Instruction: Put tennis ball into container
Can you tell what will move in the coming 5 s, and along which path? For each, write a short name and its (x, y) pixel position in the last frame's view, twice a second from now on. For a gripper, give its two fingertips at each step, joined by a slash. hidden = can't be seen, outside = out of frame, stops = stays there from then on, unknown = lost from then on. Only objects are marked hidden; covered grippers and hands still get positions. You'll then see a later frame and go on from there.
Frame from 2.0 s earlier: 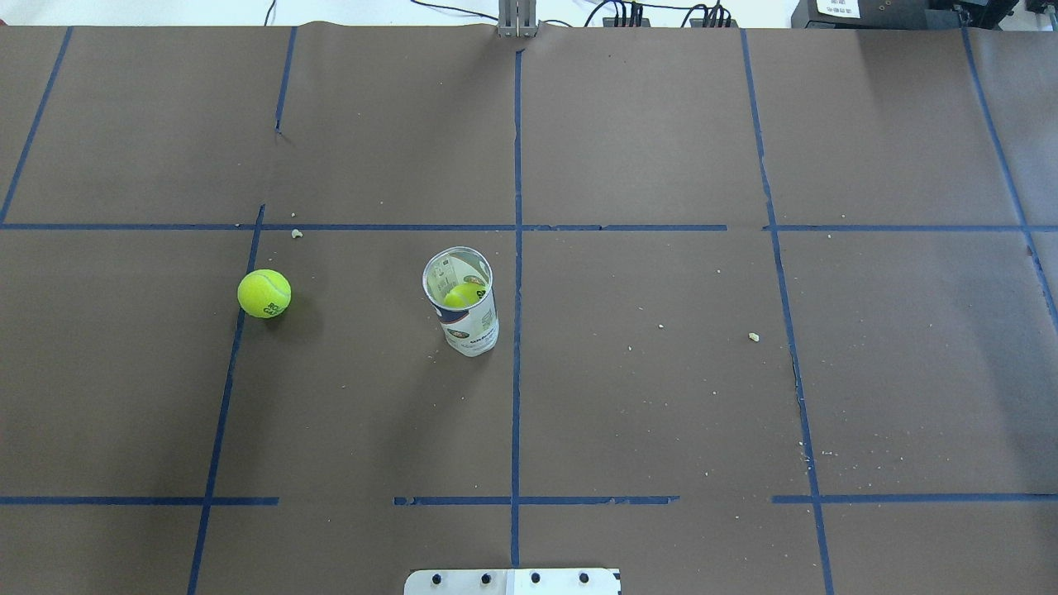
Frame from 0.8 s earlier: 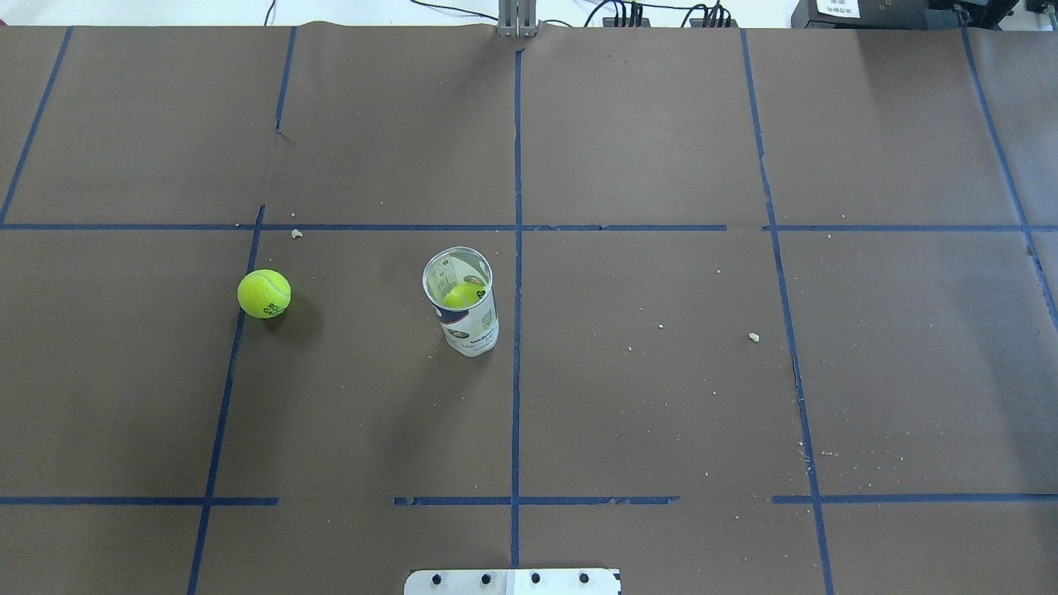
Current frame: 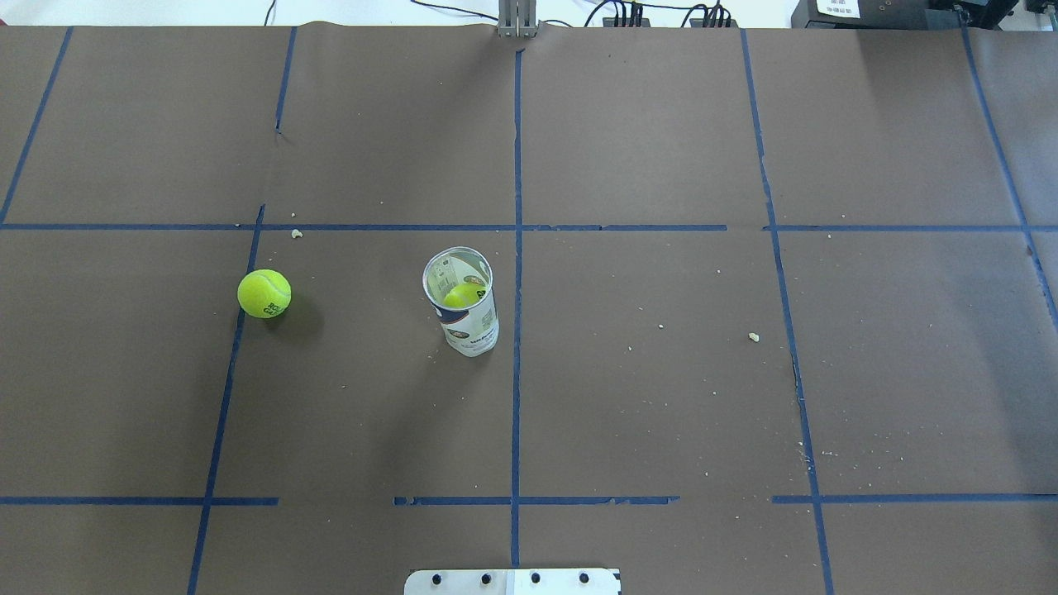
yellow tennis ball: (264, 294) (264, 294) (264, 294) (264, 294) (264, 294) (266, 295) (264, 288) (283, 262) (334, 221) (435, 238) (450, 259)
robot's left gripper: outside (67, 218)/(130, 220) (186, 257)/(248, 252) (223, 269)/(283, 265) (232, 284)/(292, 281) (239, 291)/(295, 289) (247, 291)/(289, 290) (234, 246)/(285, 244) (293, 223)/(352, 214) (406, 245)/(462, 232) (422, 264)/(477, 251)

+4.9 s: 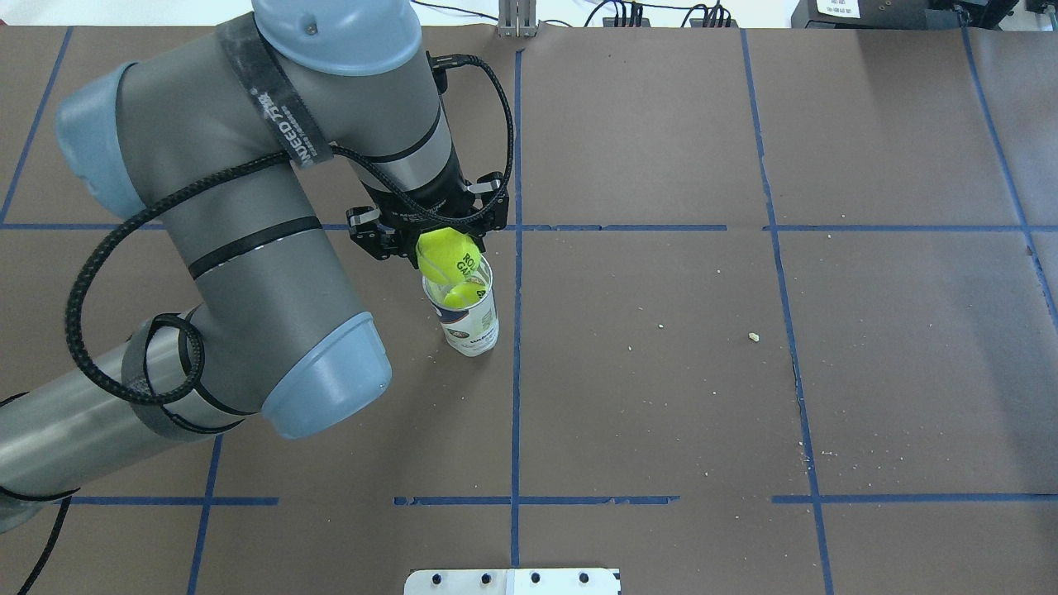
yellow tennis ball: (448, 253) (459, 285) stops
robot's left gripper: (422, 263)/(477, 249) (415, 264)/(482, 249) (401, 262)/(480, 247) (283, 201)/(360, 206) (43, 137)/(113, 163) outside outside outside outside outside outside

